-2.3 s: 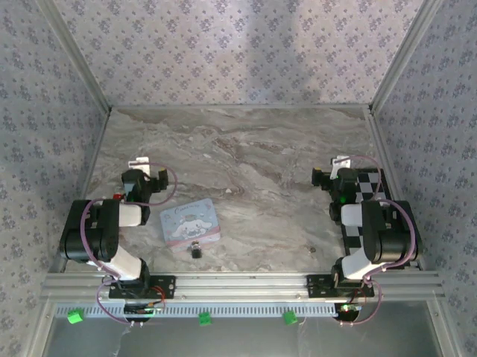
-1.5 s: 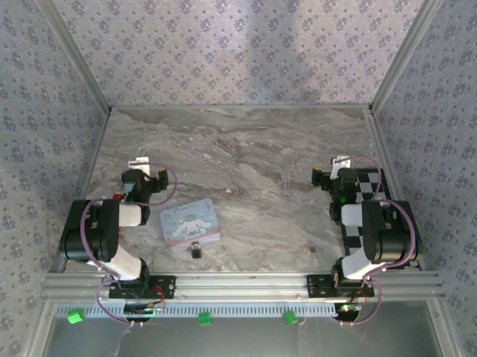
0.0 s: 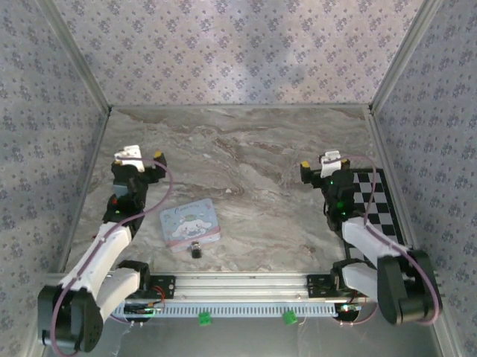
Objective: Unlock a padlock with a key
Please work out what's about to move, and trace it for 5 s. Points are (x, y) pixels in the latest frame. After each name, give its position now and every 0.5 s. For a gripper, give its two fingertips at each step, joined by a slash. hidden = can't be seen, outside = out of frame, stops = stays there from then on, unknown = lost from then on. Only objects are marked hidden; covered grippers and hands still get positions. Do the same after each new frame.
robot's left gripper: (127, 158)/(156, 153) (122, 185)/(146, 172) (191, 194)/(215, 198) (197, 191)/(222, 201) (197, 193)/(222, 206) (196, 192)/(220, 205) (196, 192)/(220, 204) (195, 192)/(220, 204) (194, 191)/(219, 204) (192, 191)/(218, 202) (193, 190)/(219, 199)
robot's right gripper: (308, 161)/(336, 157) (328, 157)/(355, 166) (300, 192)/(325, 197) (301, 232)/(322, 238) (310, 243)/(321, 247) (307, 243)/(315, 246) (306, 244)/(314, 247) (307, 246)/(312, 248) (309, 247)/(310, 247) (295, 235)/(295, 235) (276, 211)/(276, 211)

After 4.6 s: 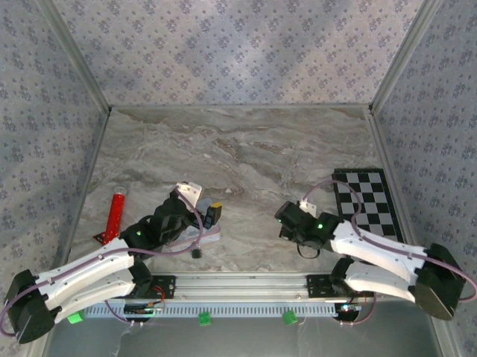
robot's left gripper: (192, 191)/(218, 202) (195, 189)/(220, 196) (216, 186)/(237, 201) (233, 185)/(246, 200) (238, 181)/(246, 190) (241, 185)/(243, 187) (238, 183)/(239, 184) (238, 184)/(240, 186) (237, 183)/(241, 188) (238, 184)/(240, 186) (237, 185)/(237, 185)
robot's right gripper: (290, 229)/(290, 229) (273, 207)/(274, 207) (257, 184)/(257, 184) (246, 179)/(246, 179) (242, 180)/(242, 180) stops

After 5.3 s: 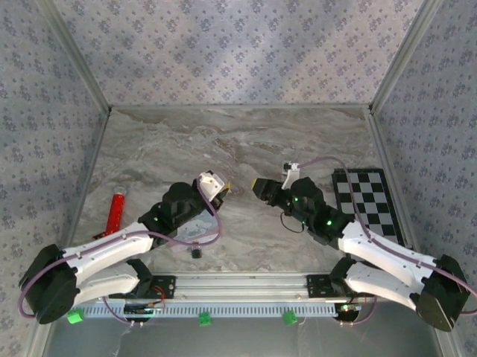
small silver key: (230, 183) hidden (250, 183) (260, 195) (260, 195) (260, 194) (261, 194) (262, 193) (251, 188) (244, 182) (251, 178)
robot's left gripper: (228, 181)/(229, 181) (230, 185)/(231, 185) (244, 177)/(244, 178) (255, 188)/(255, 188) (254, 190)/(254, 191) (255, 190)/(255, 190) (258, 192)/(258, 192) (259, 191)/(258, 192) (237, 172)/(243, 180) (239, 181)/(245, 186) (247, 177)/(250, 180)
robot's right gripper: (254, 180)/(262, 181) (259, 186)/(265, 190) (271, 196)/(273, 201) (269, 189)/(270, 194) (264, 191)/(265, 195) (263, 190)/(263, 194) (263, 191)/(263, 194) (265, 192)/(265, 193) (269, 186)/(269, 186) (259, 176)/(259, 176) (260, 173)/(260, 173)

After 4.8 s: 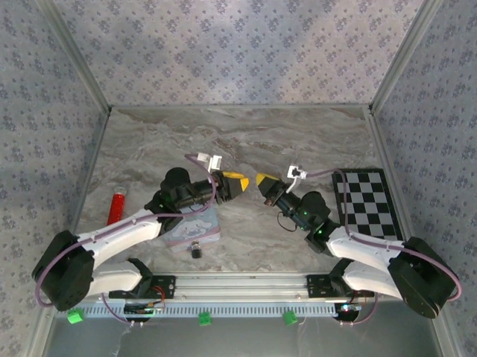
small silver key: (250, 178) (253, 177) (251, 176) (251, 176) (251, 177) (249, 177) (245, 178) (236, 196) (236, 198) stops
robot's left gripper: (244, 176)/(249, 179) (247, 175)/(251, 178) (246, 174)/(250, 176) (246, 173)/(249, 175) (247, 175)/(250, 176) (248, 175)/(249, 176) (239, 170)/(240, 170) (233, 189)/(233, 189) (234, 192)/(234, 193) (236, 195)/(236, 196) (236, 196)/(236, 197)
robot's right gripper: (259, 174)/(259, 174) (259, 173)/(259, 173) (254, 176)/(254, 176) (254, 175)/(254, 175) (254, 174)/(254, 174) (254, 174)/(254, 174) (256, 174)/(264, 172) (244, 196)/(249, 185) (239, 208)/(240, 197) (238, 207)/(239, 200) (237, 206)/(238, 202)

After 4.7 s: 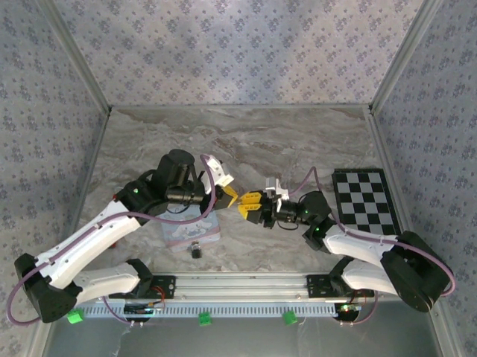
small silver key: (238, 201) (237, 200) (236, 200) (252, 191) (255, 198) (256, 200) (256, 199) (257, 199) (259, 200) (258, 203) (257, 205)
small black padlock: (196, 251) (196, 251) (196, 251) (196, 251) (196, 251) (200, 248) (212, 233) (223, 214) (231, 201) stops
light blue cartoon tin box: (190, 225) (190, 225) (190, 225) (190, 225) (190, 225) (195, 221) (209, 207) (224, 189) (234, 177) stops
robot's left gripper: (236, 195)/(236, 196) (237, 197)/(237, 198) (237, 195)/(237, 196) (190, 176)/(205, 181) (152, 217)/(170, 212) (166, 239)/(186, 229) (184, 223)/(201, 214) (202, 192)/(218, 185) (206, 181)/(223, 175) (208, 196)/(222, 197) (224, 201)/(237, 205)
robot's right gripper: (238, 206)/(239, 200) (237, 205)/(238, 203) (238, 201)/(238, 201) (252, 192)/(252, 192) (258, 201)/(258, 201) (258, 204)/(259, 204) (258, 203)/(258, 203) (259, 204)/(260, 204) (261, 205)/(261, 205) (261, 207)/(261, 207) (258, 211)/(259, 211)

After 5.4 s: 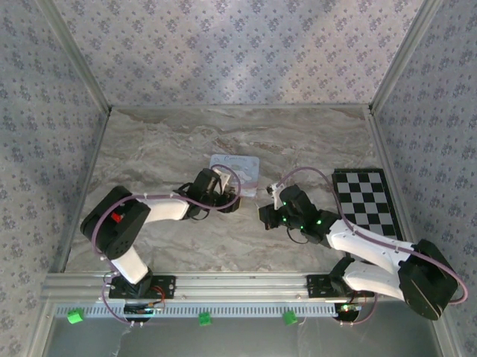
small silver key: (257, 206) (257, 206) (257, 206) (257, 207) hidden hidden hidden (244, 214) (243, 211) (243, 208) (243, 205)
robot's left gripper: (228, 196)/(239, 200) (231, 194)/(241, 196) (233, 193)/(240, 194) (233, 193)/(239, 193) (235, 195)/(238, 195) (236, 196)/(238, 196) (240, 198)/(242, 197) (239, 194)/(241, 194) (239, 194)/(241, 193) (241, 191)/(242, 190) (241, 189)/(243, 188)
robot's right gripper: (259, 210)/(259, 210) (258, 211)/(258, 211) (258, 210)/(258, 210) (258, 211)/(258, 211) (256, 215)/(256, 215) (251, 217)/(251, 217) (244, 217)/(244, 217) (245, 217)/(245, 217) (245, 213)/(245, 213) (244, 209)/(244, 209) (244, 206)/(244, 206)

